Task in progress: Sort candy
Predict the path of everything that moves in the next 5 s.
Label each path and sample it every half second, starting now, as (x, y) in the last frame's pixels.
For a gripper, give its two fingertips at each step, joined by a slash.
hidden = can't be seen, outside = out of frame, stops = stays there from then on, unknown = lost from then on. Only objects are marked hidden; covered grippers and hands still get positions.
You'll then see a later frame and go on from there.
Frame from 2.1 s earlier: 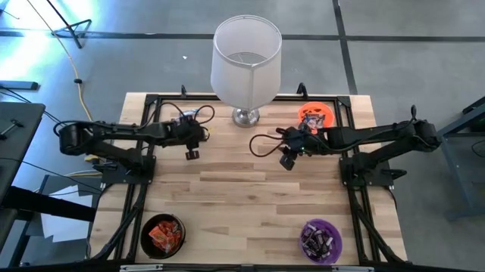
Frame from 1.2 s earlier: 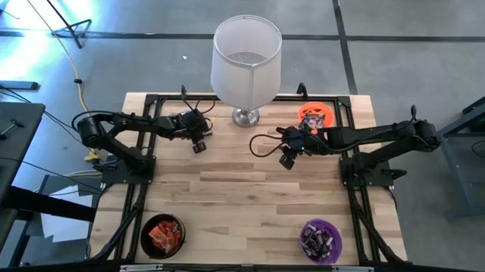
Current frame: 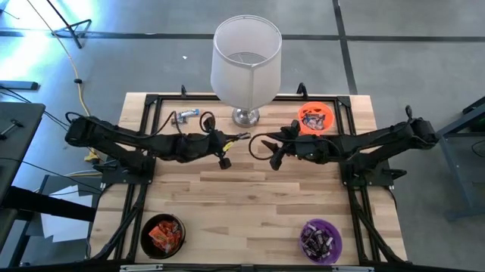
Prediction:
dark brown wrapped candy: (242, 135) (246, 138) (246, 141) (246, 141) (246, 143) (259, 157) (289, 200) (304, 236) (309, 239) (313, 241) (313, 241)
robot's left gripper: (238, 136)/(238, 136) (240, 140)/(240, 140) (241, 142)/(241, 142) (241, 142)/(241, 142) (241, 143)/(241, 145) (231, 138)/(233, 144) (225, 140)/(228, 146) (225, 140)/(227, 145) (225, 140)/(227, 145) (209, 139)/(212, 144) (184, 126)/(186, 130)
robot's right gripper: (262, 140)/(266, 135) (249, 142)/(252, 135) (247, 143)/(250, 137) (248, 141)/(248, 141) (248, 142)/(248, 141) (261, 146)/(261, 146) (291, 195)/(291, 195) (325, 232)/(325, 232) (328, 242)/(330, 242) (316, 234)/(321, 230) (299, 209)/(302, 203)

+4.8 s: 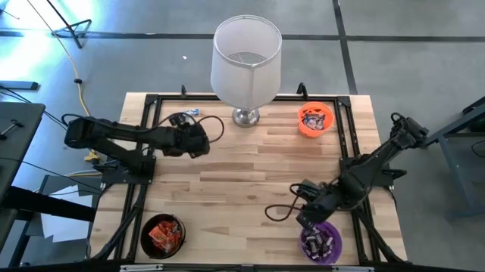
robot's left gripper: (193, 126)/(196, 131) (182, 127)/(184, 130) (184, 121)/(186, 123) (175, 125)/(177, 128) (184, 128)/(186, 132) (177, 120)/(179, 125) (176, 115)/(178, 120) (177, 119)/(177, 120) (176, 121)/(176, 121) (178, 124)/(179, 128) (179, 117)/(182, 124)
robot's right gripper: (301, 216)/(305, 211) (301, 201)/(303, 195) (301, 189)/(304, 182) (300, 184)/(302, 178) (299, 183)/(301, 176) (298, 181)/(301, 174) (298, 181)/(301, 174) stops

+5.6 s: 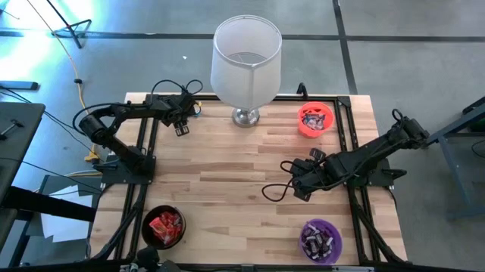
robot's left gripper: (177, 112)/(180, 119) (179, 111)/(181, 117) (181, 114)/(181, 114) (187, 124)/(187, 124) (192, 128)/(192, 128) (192, 117)/(193, 120) (184, 114)/(187, 120) (179, 117)/(182, 123) (179, 124)/(180, 124) (188, 123)/(188, 123) (224, 129)/(224, 129)
robot's right gripper: (298, 177)/(300, 170) (298, 176)/(300, 170) (298, 176)/(300, 170) (297, 176)/(300, 169) (297, 173)/(299, 166) (296, 172)/(299, 165) (296, 172)/(299, 166) (297, 173)/(299, 166) (297, 173)/(299, 166) (297, 172)/(299, 166) (273, 162)/(277, 155)

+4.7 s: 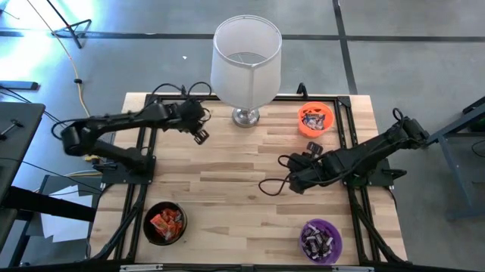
dark brown wrapped candy: hidden hidden (241, 149) (244, 148) (246, 148) (247, 151) (249, 153) (253, 153) (255, 156) (270, 171) (278, 180)
robot's left gripper: (199, 125)/(199, 125) (230, 134)/(230, 134) (241, 149)/(241, 149) (246, 149)/(246, 149) (245, 144)/(245, 144) (246, 149)/(246, 149) (251, 156)/(251, 156) (255, 156)/(255, 156) (252, 153)/(253, 157) (227, 139)/(230, 146) (207, 130)/(212, 137)
robot's right gripper: (294, 168)/(297, 162) (263, 156)/(267, 150) (254, 153)/(257, 146) (246, 153)/(249, 146) (244, 157)/(246, 149) (244, 156)/(245, 148) (244, 155)/(245, 148) (244, 155)/(244, 152) (244, 155)/(244, 154) (261, 149)/(261, 149) (281, 198)/(281, 198)

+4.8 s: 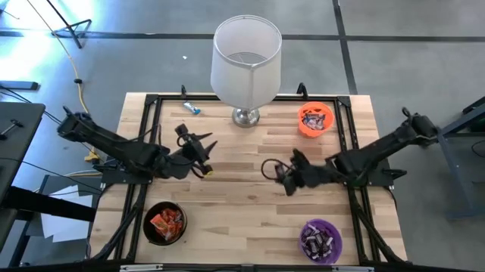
dark brown wrapped candy: (278, 180) hidden hidden hidden hidden hidden (319, 241) stops
robot's left gripper: (213, 133)/(217, 140) (203, 130)/(208, 136) (202, 128)/(207, 134) (202, 128)/(206, 134) (193, 130)/(195, 136) (201, 129)/(200, 136) (191, 113)/(196, 116) (190, 111)/(195, 113) (190, 112)/(190, 118) (194, 114)/(193, 120) (195, 115)/(194, 120)
robot's right gripper: (276, 177)/(276, 177) (303, 215)/(303, 215) (328, 250)/(328, 250) (329, 251)/(339, 248) (301, 229)/(309, 222) (290, 216)/(297, 207) (281, 191)/(286, 181) (301, 167)/(308, 158) (314, 158)/(322, 151) (313, 155)/(321, 149) (313, 154)/(321, 147)

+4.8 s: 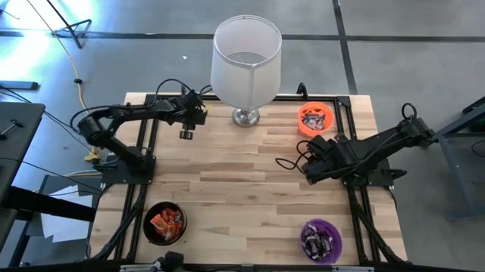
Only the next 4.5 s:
black bowl of orange candies: (165, 224) (165, 224) (164, 221) (162, 218) (162, 218) (161, 216) stops
robot's left gripper: (197, 118)/(196, 123) (198, 112)/(197, 118) (194, 107)/(193, 113) (196, 111)/(195, 116) (197, 107)/(197, 112) (196, 105)/(195, 110) (194, 106)/(194, 107) (191, 106)/(191, 106) (196, 111)/(196, 111) (223, 122)/(223, 122)
robot's right gripper: (313, 154)/(321, 147) (312, 154)/(320, 148) (311, 154)/(319, 148) (311, 154)/(319, 148) (311, 154)/(319, 148) (309, 155)/(317, 148) (309, 154)/(317, 148) (309, 154)/(317, 148) (308, 153)/(316, 146) (293, 149)/(301, 142)

